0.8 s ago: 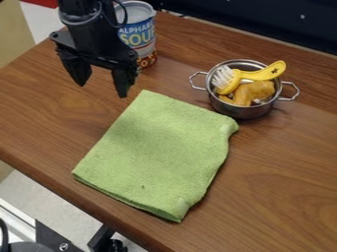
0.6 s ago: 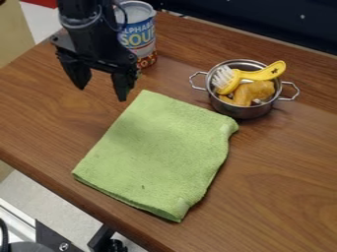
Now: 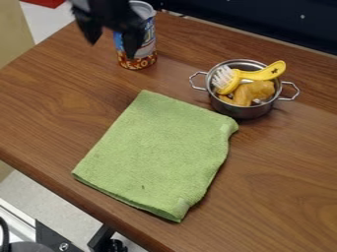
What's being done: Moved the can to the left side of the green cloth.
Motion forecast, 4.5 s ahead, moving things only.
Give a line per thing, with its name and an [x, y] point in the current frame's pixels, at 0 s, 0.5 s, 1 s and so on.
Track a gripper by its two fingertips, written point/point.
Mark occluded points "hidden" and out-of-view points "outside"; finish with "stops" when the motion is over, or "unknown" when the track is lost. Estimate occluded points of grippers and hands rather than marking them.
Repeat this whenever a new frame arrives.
alphabet soup can: [134, 35] [134, 35] [134, 35] [134, 35] [134, 35] [121, 44] [107, 55] [82, 75] [63, 91] [54, 102]
black robot gripper: [93, 45]/[131, 59] [108, 7]/[142, 16] outside outside outside outside [106, 29]/[132, 43] [84, 48]/[109, 65] [68, 63]/[92, 82] [60, 73]/[83, 93]

